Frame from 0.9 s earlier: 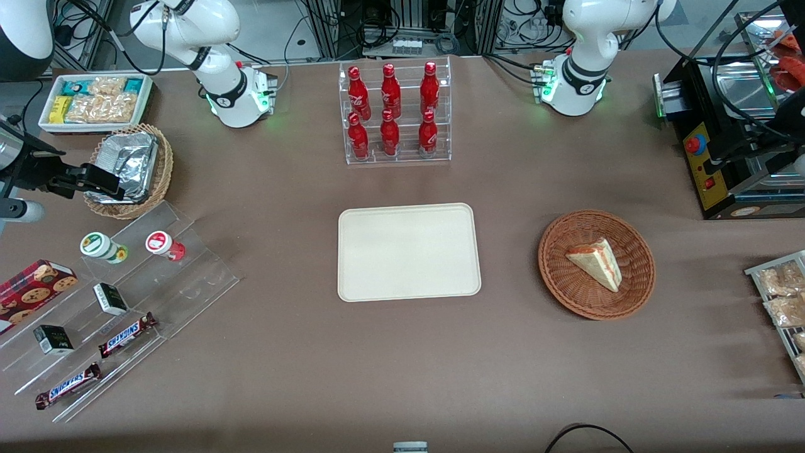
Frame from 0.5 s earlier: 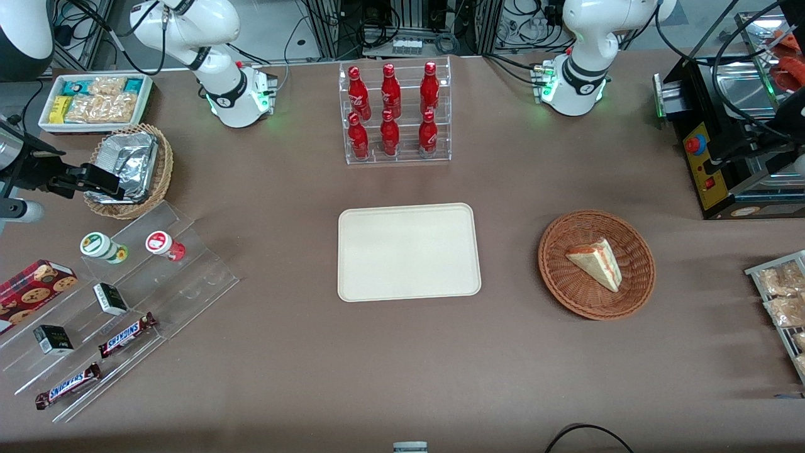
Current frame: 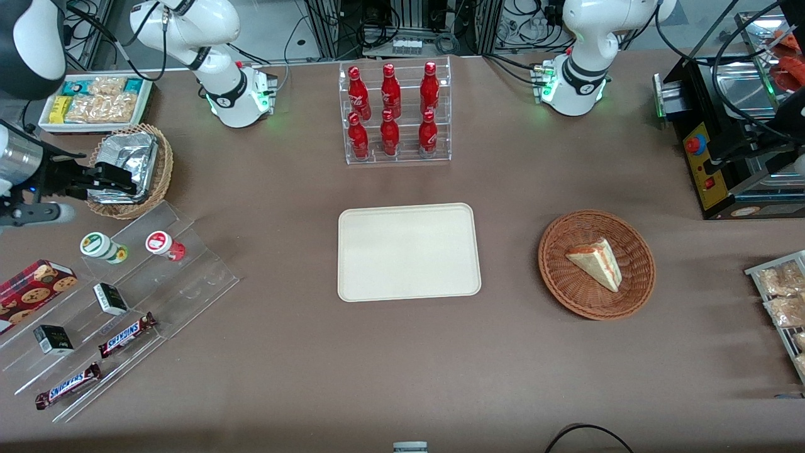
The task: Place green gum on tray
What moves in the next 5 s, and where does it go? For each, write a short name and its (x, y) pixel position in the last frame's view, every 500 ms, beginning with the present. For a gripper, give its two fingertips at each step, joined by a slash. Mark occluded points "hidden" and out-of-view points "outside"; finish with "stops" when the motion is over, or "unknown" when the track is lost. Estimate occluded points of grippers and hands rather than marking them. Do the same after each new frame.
green gum bottle with white lid: (103, 248) (103, 248) (103, 248) (103, 248) (103, 248) (103, 248) (104, 248) (118, 243) (185, 232) hidden hidden
gripper: (89, 196)/(134, 191) (83, 230)/(124, 210) (64, 249)/(103, 224) (61, 254)/(100, 231) (71, 255)/(108, 233) (79, 258)/(114, 236) (92, 257)/(113, 242) (100, 250)/(121, 235) (165, 236)/(188, 225) (250, 218)/(273, 212) (322, 214)/(345, 213)

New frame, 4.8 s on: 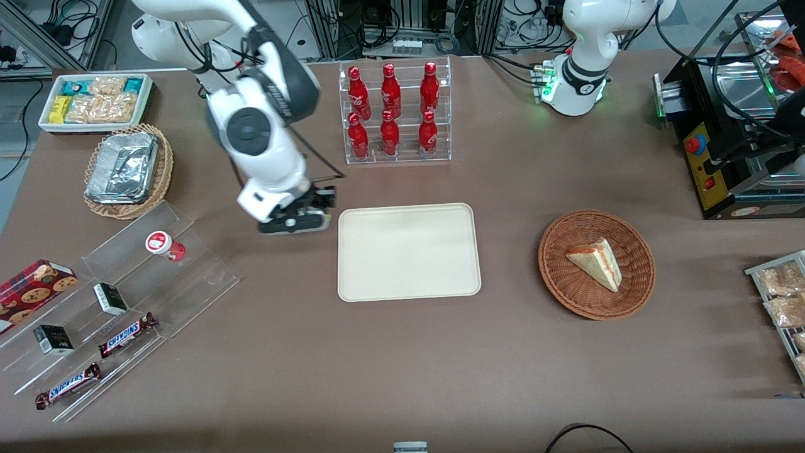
gripper: (301, 213)/(325, 211) (358, 224)/(380, 225) (389, 240)/(410, 243) (391, 249)/(411, 252) (391, 251)/(412, 254) (385, 252)/(417, 256) (383, 254)/(417, 257) (345, 251)/(383, 251) (304, 257)/(343, 255) (228, 253)/(270, 251) (145, 237)/(187, 237)

